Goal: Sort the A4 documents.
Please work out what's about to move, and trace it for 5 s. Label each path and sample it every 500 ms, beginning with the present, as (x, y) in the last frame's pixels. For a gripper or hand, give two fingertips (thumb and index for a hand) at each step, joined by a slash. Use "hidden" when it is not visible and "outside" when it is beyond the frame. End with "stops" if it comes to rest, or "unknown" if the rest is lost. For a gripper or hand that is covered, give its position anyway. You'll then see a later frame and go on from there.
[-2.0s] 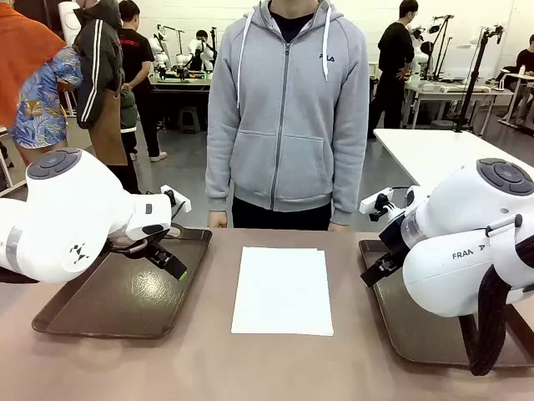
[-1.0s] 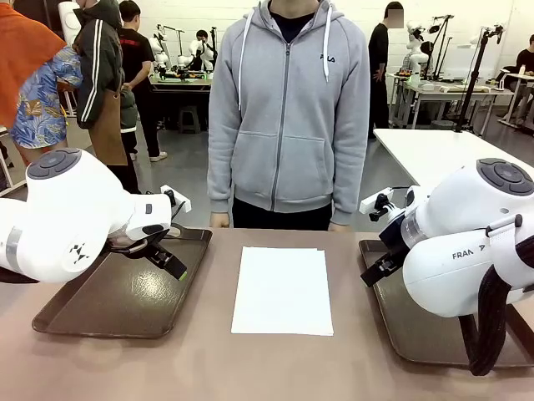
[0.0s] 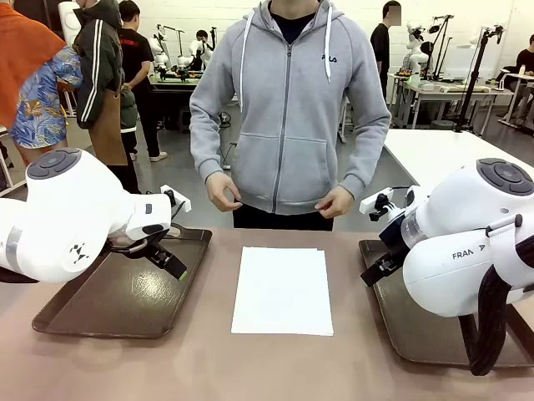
white A4 sheet: (282, 289) (282, 289) (282, 289) (282, 289) (282, 289) (282, 289) (282, 289) (281, 285) (277, 273) (281, 237) (291, 193)
hand on the left: (239, 199)/(240, 205) (253, 228)/(240, 239) (255, 236)/(240, 247) (254, 236)/(239, 247) (250, 235)/(236, 246) (250, 236)/(235, 247) (254, 248)/(237, 252) (249, 247)/(236, 250) (236, 233)/(232, 240) (240, 208)/(237, 214) (253, 183)/(247, 186)
hand on the right: (316, 207)/(321, 212) (321, 233)/(325, 243) (319, 238)/(320, 247) (317, 238)/(318, 245) (319, 235)/(320, 243) (319, 236)/(322, 245) (318, 244)/(327, 256) (316, 243)/(328, 258) (316, 234)/(327, 251) (319, 203)/(324, 218) (323, 168)/(323, 178)
robot's left gripper: (180, 275)/(154, 256) (162, 246)/(132, 232) (131, 215)/(105, 206) (87, 206)/(63, 199) (65, 203)/(46, 196) (63, 207)/(46, 201) stops
robot's right gripper: (395, 263)/(366, 281) (428, 243)/(397, 258) (484, 205)/(455, 214) (519, 195)/(495, 202) (526, 198)/(503, 203) (524, 204)/(503, 209) stops

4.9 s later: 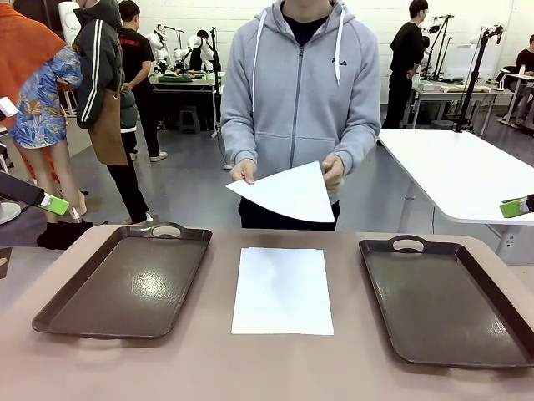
white A4 sheet: (289, 194) (302, 190) (305, 195) (298, 187) (293, 179) (299, 179) (280, 187) (268, 194) (268, 201) (267, 208) (269, 207)
hand on the left: (251, 183)/(244, 186) (259, 182)/(257, 187) (259, 184)/(259, 190) (261, 181)/(258, 187) (262, 177)/(258, 184) (259, 174)/(264, 182) (253, 180)/(253, 186) (249, 185)/(244, 189) (245, 189)/(239, 193) (241, 192)/(234, 196) (242, 192)/(235, 196)
hand on the right: (324, 166)/(322, 177) (321, 174)/(329, 180) (315, 182)/(326, 186) (319, 176)/(318, 187) (328, 172)/(318, 187) (355, 173)/(346, 180) (411, 215)/(427, 226) (442, 240)/(473, 252) (438, 238)/(469, 250) (434, 236)/(465, 248) (432, 234)/(461, 245)
robot's right gripper: (526, 205)/(504, 210) (526, 205)/(504, 210) (526, 205)/(504, 210) (526, 205)/(504, 210) (526, 205)/(504, 210) (526, 205)/(504, 210) (526, 205)/(504, 210) (526, 205)/(504, 210) (526, 205)/(504, 210) (526, 205)/(504, 210) (493, 217)/(475, 209)

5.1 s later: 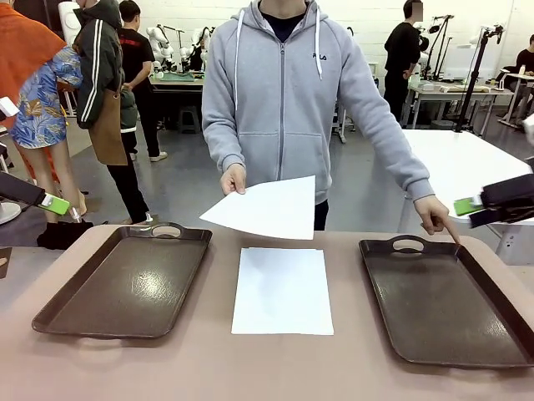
white A4 sheet: (270, 207) (271, 206) (273, 204) (275, 205) (275, 207) (274, 208) (272, 208) (269, 210) (266, 214) (273, 221) (280, 224)
hand on the left: (242, 192)/(235, 196) (243, 191)/(236, 195) (244, 189)/(237, 194) (246, 190)/(239, 194) (247, 192)/(239, 196) (247, 193)/(239, 196) (245, 193)/(238, 196) (244, 193)/(236, 197) (242, 194)/(234, 200) (232, 210)/(226, 217) (224, 228)/(218, 233)
hand on the right: (431, 233)/(460, 244) (429, 232)/(457, 243) (429, 233)/(456, 244) (431, 234)/(459, 246) (433, 236)/(461, 248) (434, 237)/(461, 250) (433, 238)/(461, 250) (431, 238)/(459, 250) (429, 238)/(456, 251) (426, 238)/(454, 251) (423, 238)/(452, 251)
robot's right gripper: (474, 221)/(458, 210) (392, 214)/(381, 186) (352, 213)/(342, 182) (324, 218)/(315, 184) (310, 219)/(300, 185) (303, 216)/(295, 188) (293, 209)/(290, 197) (291, 205)/(291, 203) stops

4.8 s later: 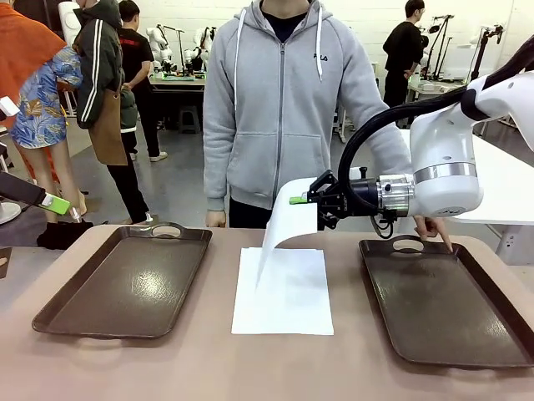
white A4 sheet: (282, 223) (278, 225) (326, 232) (375, 242) (417, 255) (426, 264) (435, 274) (431, 284) (433, 290) (440, 294) (437, 298)
robot's right gripper: (290, 203)/(290, 203) (290, 203)/(290, 203) (308, 206)/(308, 206) (388, 222)/(388, 222) (427, 229)/(427, 229) (433, 242)/(433, 242) (443, 248)/(443, 248) (436, 258)/(436, 258) (449, 269)/(449, 269) (449, 271)/(449, 270) (446, 276)/(446, 276)

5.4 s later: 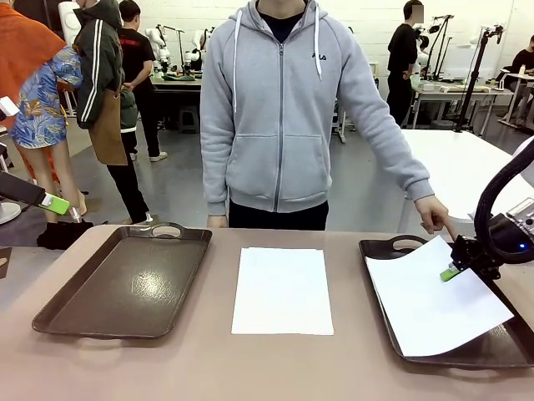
hand on the right: (431, 232)/(457, 243) (433, 231)/(459, 241) (431, 229)/(456, 239) (429, 226)/(451, 238) (395, 225)/(410, 233) (354, 223)/(359, 227) (331, 229)/(337, 234) (321, 230)/(328, 236) (324, 229)/(330, 235) stops
robot's right gripper: (445, 281)/(445, 281) (442, 285)/(442, 285) (447, 283)/(447, 283) (453, 286)/(450, 284) (462, 287)/(446, 274) (480, 283)/(453, 262) (490, 279)/(462, 257) (491, 279)/(462, 257) (491, 279)/(462, 257) (491, 279)/(462, 257) (495, 241)/(466, 229)

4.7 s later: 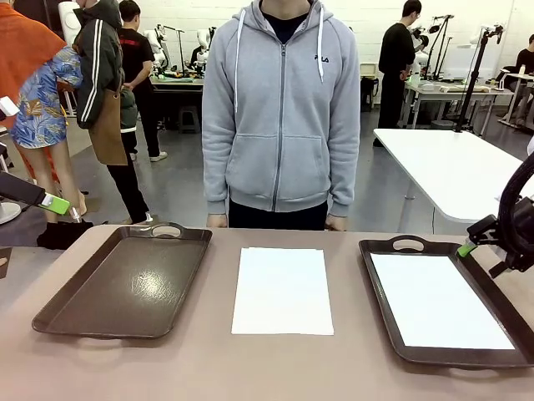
white A4 sheet: (282, 290) (282, 290) (282, 290) (282, 290) (282, 290) (282, 290) (282, 290) (282, 290) (282, 290) (280, 289) (272, 283)
hand on the left: (224, 229)/(219, 234) (224, 229)/(219, 234) (224, 229)/(219, 234) (224, 229)/(219, 234) (224, 229)/(219, 234) (228, 228)/(222, 233) (234, 226)/(228, 231) (240, 224)/(234, 229) (251, 223)/(243, 228) (255, 255)/(235, 258) (243, 251)/(233, 253)
robot's right gripper: (491, 277)/(462, 256) (486, 206)/(459, 202) (480, 148)/(471, 160) (486, 170)/(493, 183) (487, 194)/(492, 203) (493, 195)/(492, 199) stops

